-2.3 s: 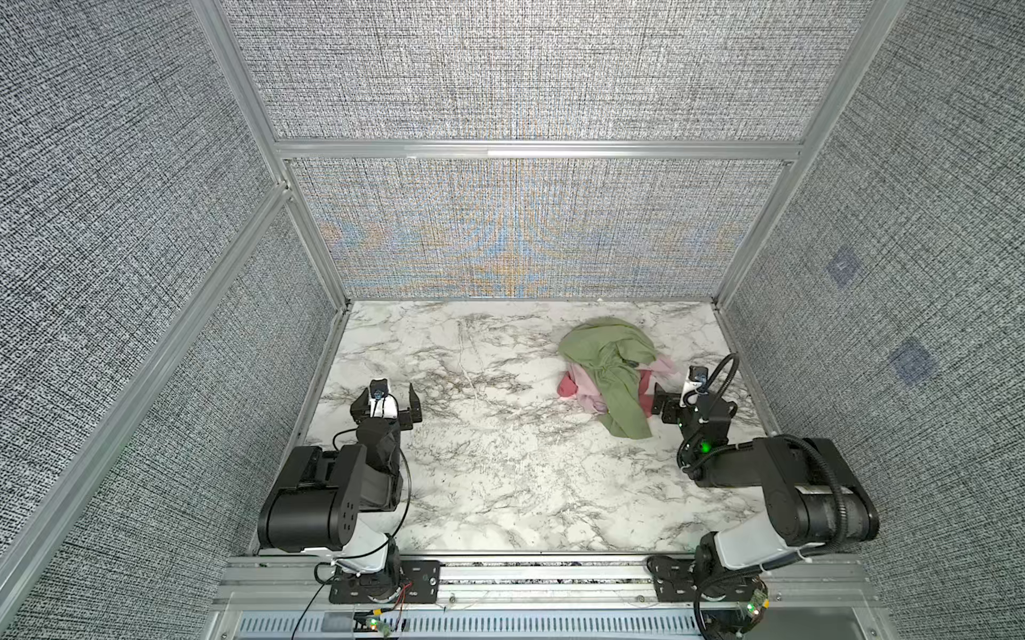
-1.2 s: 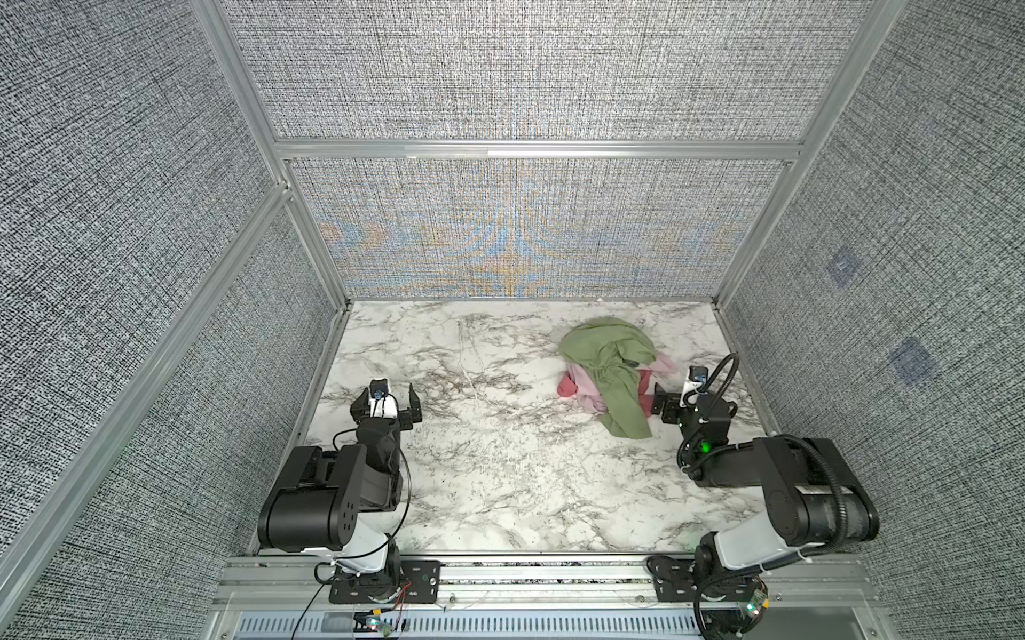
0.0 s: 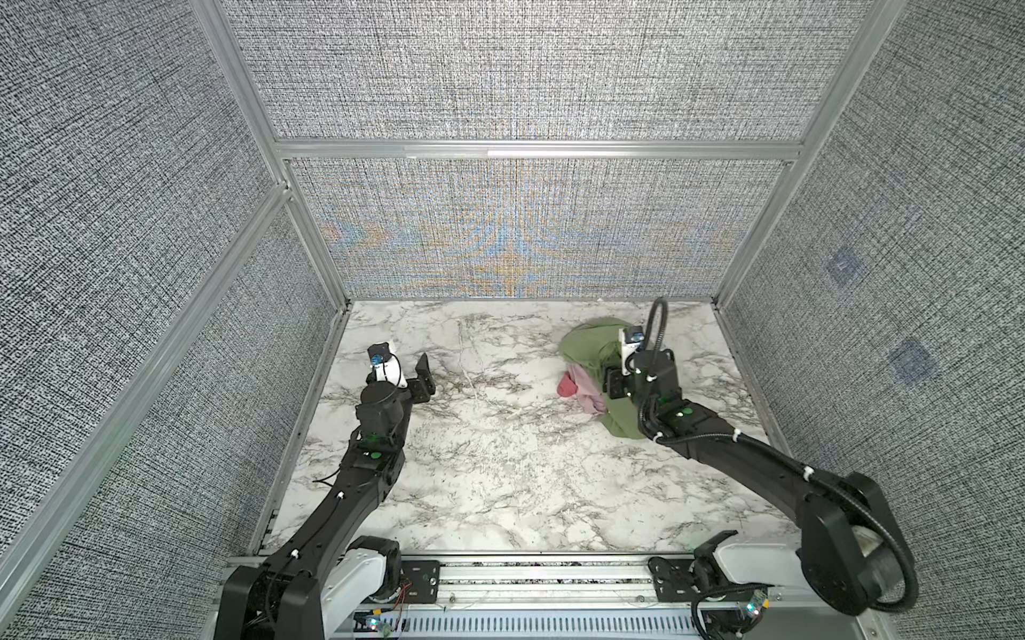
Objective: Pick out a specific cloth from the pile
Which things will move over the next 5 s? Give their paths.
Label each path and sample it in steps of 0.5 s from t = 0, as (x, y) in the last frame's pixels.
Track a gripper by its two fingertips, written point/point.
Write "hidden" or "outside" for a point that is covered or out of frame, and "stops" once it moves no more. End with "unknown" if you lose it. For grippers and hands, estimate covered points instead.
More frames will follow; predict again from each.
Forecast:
red cloth: (605, 387) hidden hidden hidden hidden (616, 347) (599, 347) (561, 365) (517, 386) (486, 407) (476, 419)
green cloth: (613, 366) (613, 366) (613, 366) (615, 367) (632, 372) (661, 375) (674, 368) stops
light pink cloth: (617, 382) (617, 382) (617, 382) (618, 382) (629, 378) (648, 371) (652, 378) (644, 379) stops
robot's left gripper: (392, 360)/(424, 355) (401, 382)/(432, 375) (406, 386)/(436, 380) (406, 388)/(436, 382) (404, 378)/(435, 371) (407, 363)/(437, 356) (402, 350)/(433, 343) (377, 340)/(411, 331) (353, 344)/(389, 331) (334, 345)/(374, 331) (339, 351)/(379, 338)
robot's right gripper: (600, 362)/(626, 358) (552, 378)/(571, 372) (554, 383)/(570, 378) (565, 380)/(565, 380) (599, 342)/(599, 342) (643, 294)/(643, 294) (647, 247)/(648, 247) (587, 255)/(587, 255) (489, 292)/(489, 292) (405, 340)/(405, 340) (379, 390)/(392, 383)

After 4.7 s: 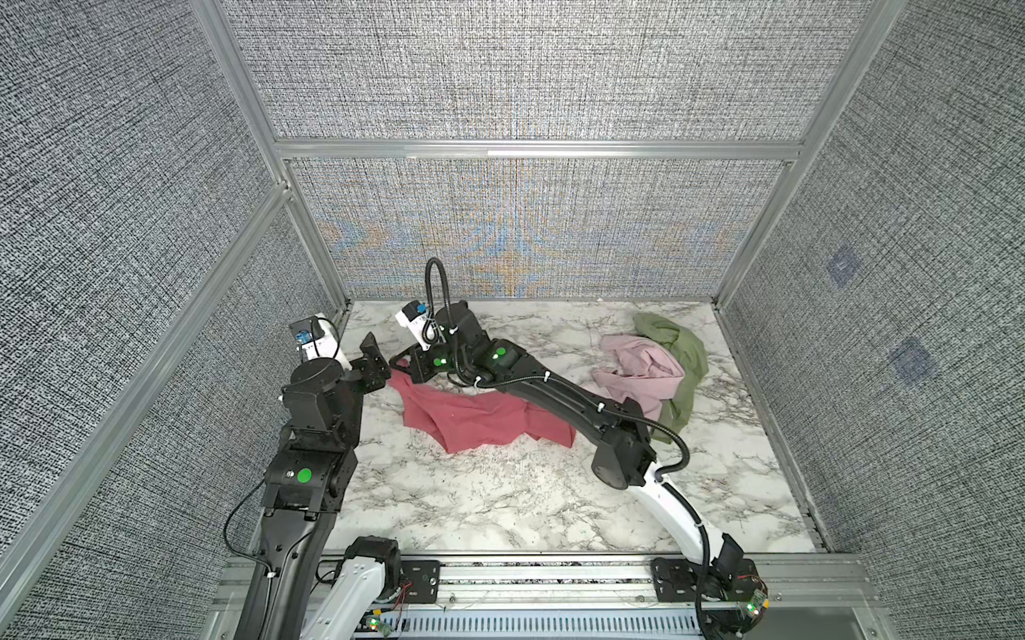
red cloth: (477, 416) (474, 422) (474, 422) (474, 422) (474, 422) (474, 422) (474, 422) (479, 421) (479, 414) (460, 410) (442, 419)
robot's left gripper: (331, 349)/(371, 335) (355, 352)/(392, 342) (462, 375)/(490, 377) (556, 402)/(580, 411) (562, 422)/(582, 431) (560, 423)/(579, 431) (562, 424)/(563, 425) (567, 406)/(569, 407) (533, 363)/(535, 363) (421, 373)/(423, 372) (388, 400)/(390, 399)
robot's right gripper: (391, 363)/(391, 362) (404, 395)/(420, 386) (522, 392)/(540, 386) (628, 409)/(650, 408) (634, 422)/(656, 422) (628, 418)/(651, 418) (630, 417)/(653, 417) (630, 413)/(653, 413) (623, 404)/(645, 403) (607, 392)/(629, 390) (596, 386)/(617, 383)

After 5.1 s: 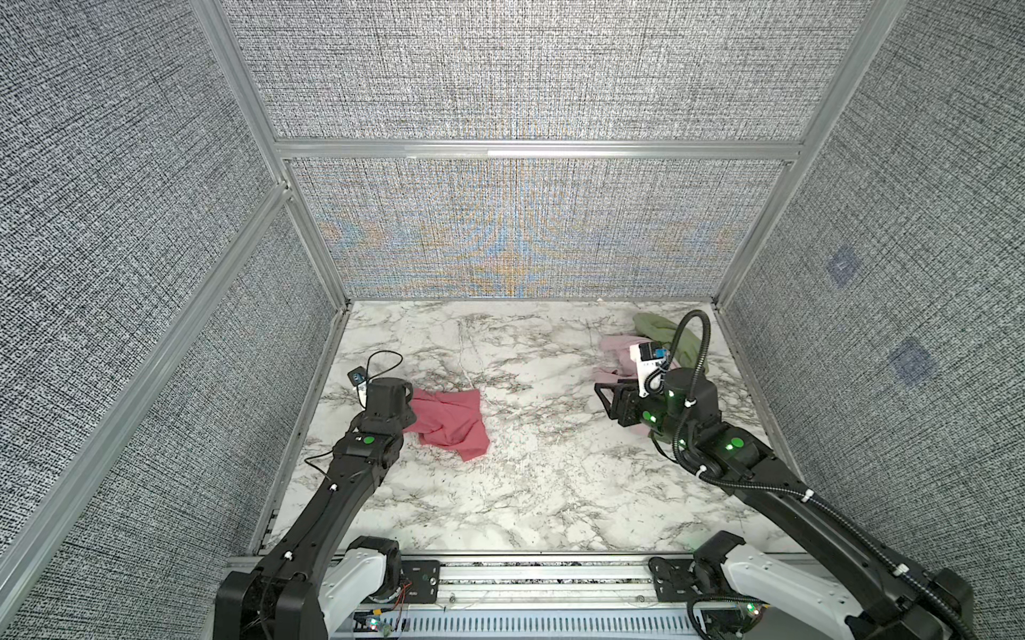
robot's left gripper: (385, 407)/(388, 405) (372, 422)/(390, 409) (419, 405)/(440, 398) (485, 425)/(506, 428) (488, 436)/(508, 440) (480, 433)/(500, 435) (465, 446)/(485, 449) (479, 442)/(481, 442) (503, 396)/(506, 396) (447, 406)/(449, 405) (425, 455)/(427, 454)
robot's right gripper: (596, 386)/(616, 383) (597, 385)/(617, 382) (601, 395)/(622, 392) (607, 395)/(628, 393) (612, 401)/(633, 399) (607, 398)/(628, 396) (601, 398)/(621, 396) (599, 397)/(620, 395) (599, 395)/(619, 393) (594, 390)/(614, 387) (591, 388)/(609, 384)

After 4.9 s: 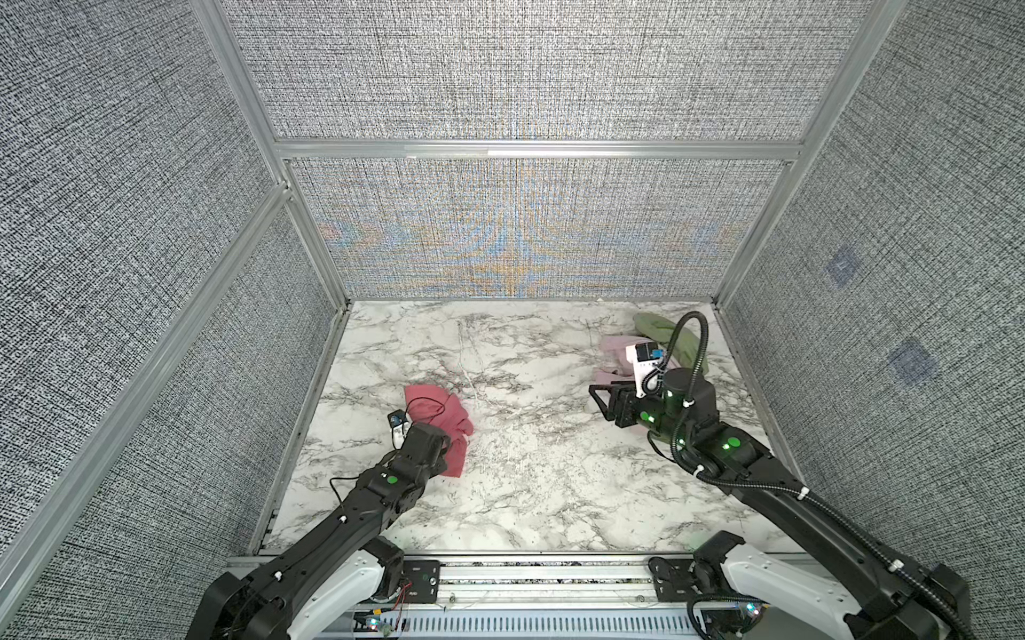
red cloth: (437, 426) (439, 427) (439, 427) (435, 424) (417, 407) (400, 389) (391, 382) stops
robot's left gripper: (424, 453)/(427, 452) (418, 451)/(434, 443) (427, 434)/(443, 429) (435, 434)/(450, 430) (402, 405)/(415, 399) (402, 375)/(414, 369) (418, 374)/(435, 371) (381, 391)/(413, 384) (358, 407)/(391, 397) (367, 391)/(401, 385) (373, 388)/(411, 385)
robot's right gripper: (590, 388)/(609, 385) (592, 386)/(611, 383) (590, 386)/(609, 384) (586, 380)/(605, 378) (574, 360)/(593, 358) (577, 361)/(597, 359) (637, 371)/(664, 371) (675, 398)/(706, 404) (675, 395)/(706, 401) (670, 384)/(702, 388) (659, 384)/(699, 388)

